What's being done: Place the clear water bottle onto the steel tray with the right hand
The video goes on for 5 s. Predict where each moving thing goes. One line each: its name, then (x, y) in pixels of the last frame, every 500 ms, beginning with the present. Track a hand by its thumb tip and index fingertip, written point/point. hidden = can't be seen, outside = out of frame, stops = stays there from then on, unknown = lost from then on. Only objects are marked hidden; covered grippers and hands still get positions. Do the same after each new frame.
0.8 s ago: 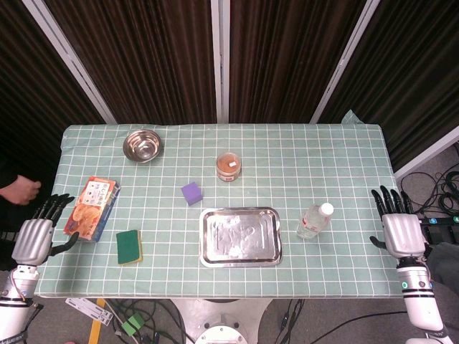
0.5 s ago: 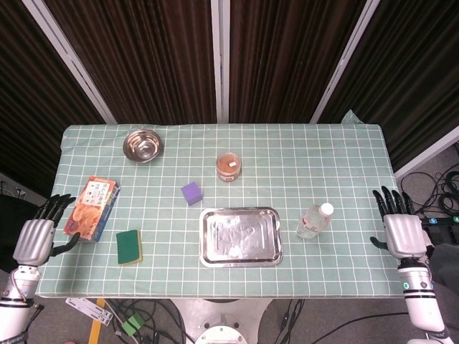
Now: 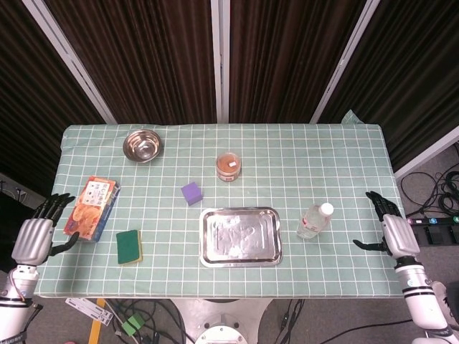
clear water bottle: (314, 221) (314, 221) (314, 221) (312, 217) (313, 207) (312, 203) (293, 205) (297, 203) (308, 200) (275, 212) (248, 221)
right robot hand: (354, 241)/(366, 193) (324, 240)/(332, 194) (304, 235)/(308, 202) (297, 223)/(299, 210) (299, 212)/(300, 200) (297, 208)/(299, 196) (280, 210)/(281, 198) (283, 208)/(285, 196) (293, 206)/(296, 193) (261, 217)/(263, 205) (236, 226)/(237, 214)

